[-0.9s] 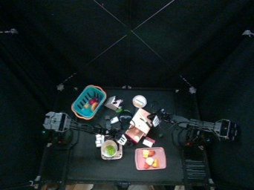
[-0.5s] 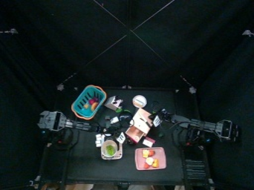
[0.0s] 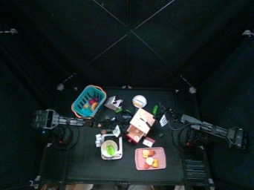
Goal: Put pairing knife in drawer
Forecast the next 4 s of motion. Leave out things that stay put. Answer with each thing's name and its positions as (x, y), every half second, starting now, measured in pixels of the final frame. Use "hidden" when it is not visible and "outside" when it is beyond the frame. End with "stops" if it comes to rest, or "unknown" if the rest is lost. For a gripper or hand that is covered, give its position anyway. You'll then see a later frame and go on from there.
paring knife with white blade: (145, 121) (145, 121) (145, 121) (145, 121) (145, 122) (143, 122) (140, 124) (134, 128) (134, 132)
robot's left gripper: (126, 130) (118, 124) (110, 121) (105, 119) stops
robot's right gripper: (155, 117) (156, 123) (151, 123) (149, 124) (149, 124) (149, 124) (143, 127) (137, 133) (137, 134)

